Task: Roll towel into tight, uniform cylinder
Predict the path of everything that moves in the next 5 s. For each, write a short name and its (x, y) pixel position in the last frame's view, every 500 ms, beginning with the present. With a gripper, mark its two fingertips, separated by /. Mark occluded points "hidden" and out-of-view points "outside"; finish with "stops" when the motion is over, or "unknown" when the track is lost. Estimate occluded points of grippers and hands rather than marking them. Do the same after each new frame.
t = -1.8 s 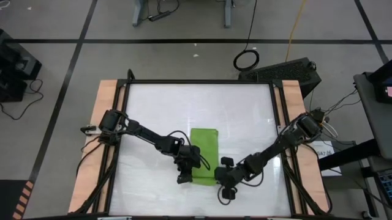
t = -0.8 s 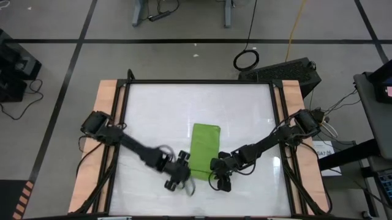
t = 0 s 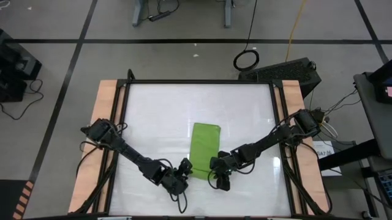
robot's left gripper: (193, 171)/(188, 177) (191, 171)/(190, 174) (192, 174)/(192, 175) (195, 175)/(194, 175) (195, 174)/(195, 174) (197, 175)/(197, 175) (195, 176)/(195, 177) (192, 178)/(192, 178) (192, 176)/(191, 178) (196, 169)/(194, 174) (194, 174)/(191, 179)
robot's right gripper: (214, 177)/(214, 176) (214, 178)/(214, 176) (221, 180)/(220, 176) (224, 183)/(222, 175) (219, 180)/(217, 174) (220, 173)/(218, 167) (218, 167)/(217, 165) (219, 178)/(219, 178) stops

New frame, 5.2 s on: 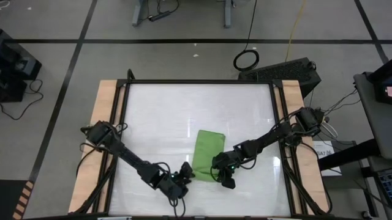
robot's left gripper: (196, 176)/(192, 181) (198, 169)/(194, 176) (194, 173)/(194, 174) (196, 179)/(195, 180) (198, 173)/(198, 174) (199, 172)/(199, 173) (199, 172)/(198, 173) (202, 166)/(199, 174) (200, 173)/(196, 178) (202, 167)/(197, 173) (199, 171)/(198, 172)
robot's right gripper: (218, 180)/(218, 180) (218, 180)/(218, 180) (217, 180)/(217, 179) (224, 183)/(221, 174) (221, 188)/(218, 179) (222, 177)/(221, 170) (221, 176)/(222, 175) (223, 179)/(223, 179) stops

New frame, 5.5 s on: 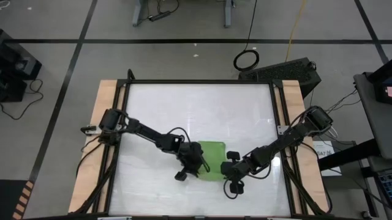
robot's right gripper: (225, 178)/(225, 177) (233, 179)/(232, 171) (229, 184)/(228, 176) (224, 177)/(224, 168) (223, 170)/(223, 165) (223, 170)/(223, 169) (222, 174)/(222, 174) (219, 178)/(219, 177) (219, 178)/(219, 177) (219, 179)/(218, 171) (224, 181)/(221, 172)

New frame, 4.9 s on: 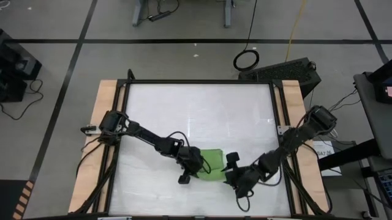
robot's left gripper: (198, 176)/(198, 177) (198, 173)/(198, 174) (197, 173)/(197, 174) (196, 164)/(194, 171) (197, 170)/(193, 178) (199, 174)/(194, 181) (199, 167)/(197, 171) (198, 175)/(197, 175) (198, 172)/(198, 173) stops
robot's right gripper: (223, 181)/(221, 171) (223, 175)/(221, 167) (220, 168)/(219, 162) (222, 175)/(222, 174) (223, 177)/(223, 176) (221, 177)/(221, 177) (221, 178)/(221, 178) (222, 183)/(222, 177) (226, 183)/(224, 174) (223, 180)/(221, 170) (221, 172)/(221, 163)

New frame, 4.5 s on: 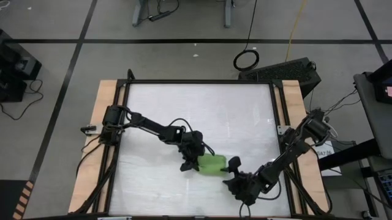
green towel: (212, 165) (212, 164) (213, 166) (214, 170) (213, 169) (213, 169) (214, 170) (215, 172) (217, 173) (218, 174) (211, 165)
robot's left gripper: (199, 170)/(199, 170) (199, 170)/(199, 170) (207, 165)/(205, 169) (207, 171)/(203, 178) (205, 173)/(201, 180) (207, 166)/(201, 174) (204, 166)/(203, 167) (202, 169)/(202, 170) (204, 171)/(204, 171) (209, 169)/(207, 172) (203, 161)/(200, 166)
robot's right gripper: (223, 180)/(221, 170) (221, 172)/(221, 163) (223, 173)/(223, 172) (224, 176)/(224, 175) (223, 178)/(223, 177) (222, 181)/(222, 180) (222, 184)/(222, 180) (226, 189)/(225, 179) (224, 185)/(224, 176) (226, 184)/(227, 176) (223, 172)/(223, 168)

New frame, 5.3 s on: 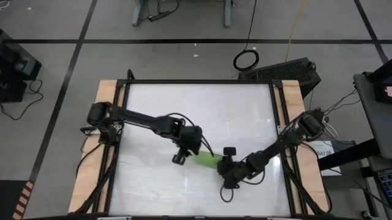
green towel: (208, 160) (203, 152) stops
robot's left gripper: (195, 151)/(192, 156) (171, 130)/(170, 137) (154, 136)/(154, 143) (158, 148)/(158, 154) (157, 135)/(158, 141) (157, 132)/(159, 137) stops
robot's right gripper: (220, 169)/(220, 162) (213, 163)/(212, 155) (213, 159)/(212, 150) (236, 153)/(234, 145) (243, 157)/(241, 150) stops

